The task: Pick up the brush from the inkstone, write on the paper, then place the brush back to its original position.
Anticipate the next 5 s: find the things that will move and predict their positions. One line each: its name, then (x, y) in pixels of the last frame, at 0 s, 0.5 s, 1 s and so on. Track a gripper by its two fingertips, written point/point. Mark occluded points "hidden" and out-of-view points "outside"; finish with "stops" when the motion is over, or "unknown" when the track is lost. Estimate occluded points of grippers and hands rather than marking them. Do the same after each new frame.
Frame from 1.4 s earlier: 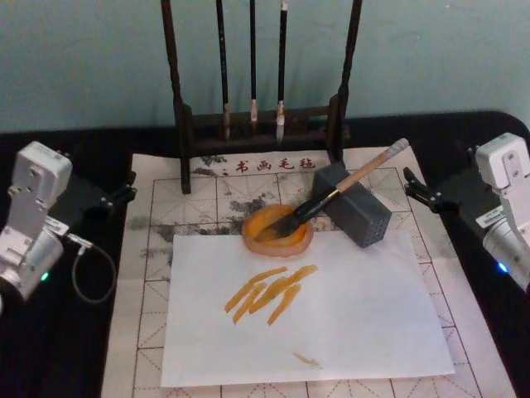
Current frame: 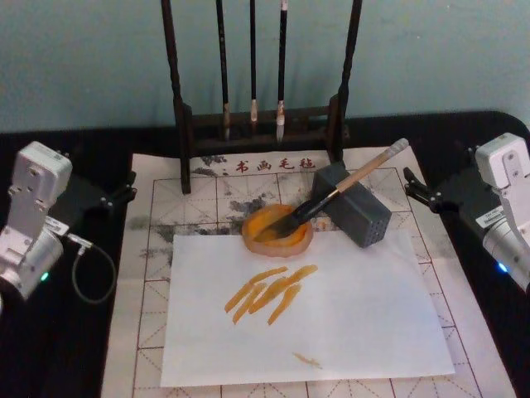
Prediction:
robot's right gripper: (408, 169)/(456, 142) (410, 169)/(456, 150) (403, 171)/(442, 164) (396, 164)/(422, 173) (385, 155)/(406, 170) (374, 150)/(394, 166) (372, 154)/(392, 171) (372, 153)/(391, 171) (370, 150)/(388, 168) stops

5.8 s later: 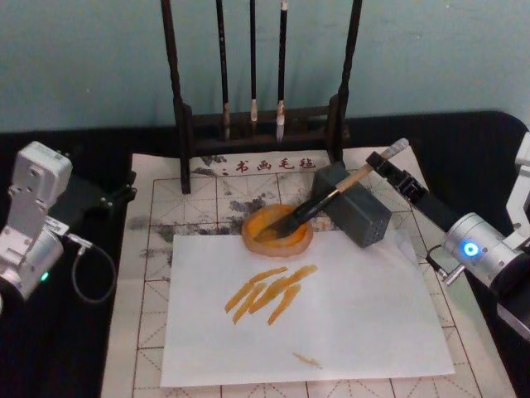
large calligraphy brush with wooden handle: (328, 194) (328, 194) (328, 194) (330, 191) (331, 188) (331, 187) (332, 190) (327, 198) (314, 208) (301, 219) (288, 229)
robot's right gripper: (374, 155)/(382, 164) (378, 159)/(381, 162) (378, 159)/(381, 162) (380, 155)/(383, 158) (384, 149)/(386, 153) (384, 146)/(386, 150) (385, 149)/(387, 152) (378, 155)/(381, 158) (357, 162)/(360, 164) (338, 174)/(341, 175) (329, 178)/(333, 179)

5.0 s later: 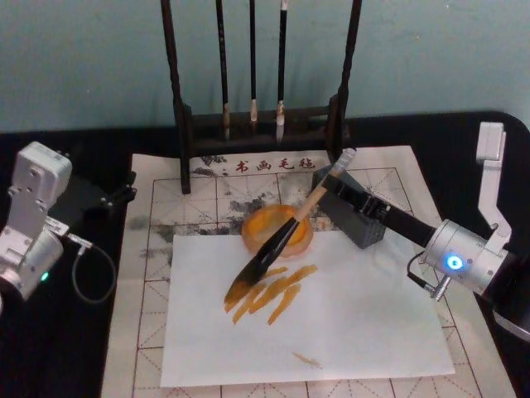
large calligraphy brush with wooden handle: (288, 229) (285, 229) (287, 225) (294, 219) (299, 215) (306, 211) (311, 201) (313, 196) (317, 187) (323, 178) (327, 177)
robot's right gripper: (329, 178)/(333, 179) (325, 178)/(329, 179) (329, 174)/(333, 175) (337, 170)/(341, 171) (344, 165)/(348, 166) (350, 162)/(354, 163) (356, 153)/(360, 154) (357, 149)/(361, 151) (362, 143)/(366, 145) (370, 135)/(374, 138) (372, 137)/(376, 140)

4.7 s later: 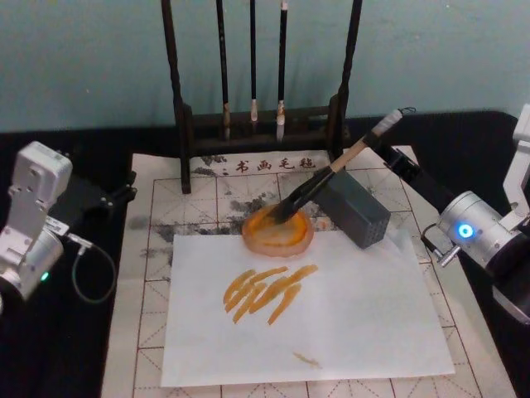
large calligraphy brush with wooden handle: (325, 175) (328, 178) (330, 180) (331, 182) (332, 184) stops
robot's right gripper: (371, 135)/(375, 138) (373, 139)/(377, 142) (376, 142)/(381, 144) (377, 146)/(382, 149) (379, 148)/(383, 151) (378, 150)/(382, 153) (378, 151)/(382, 154) (377, 151)/(382, 154) (377, 151)/(382, 154) (371, 146)/(385, 156) (368, 143)/(389, 160)

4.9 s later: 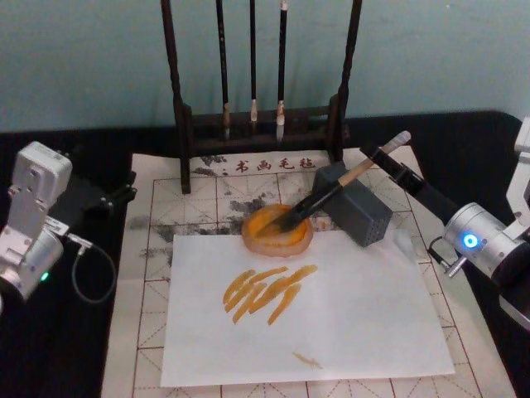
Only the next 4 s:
robot's right gripper: (368, 144)/(389, 159) (368, 143)/(389, 160) (387, 147)/(410, 159) (405, 178)/(440, 170) (402, 188)/(442, 175) stops

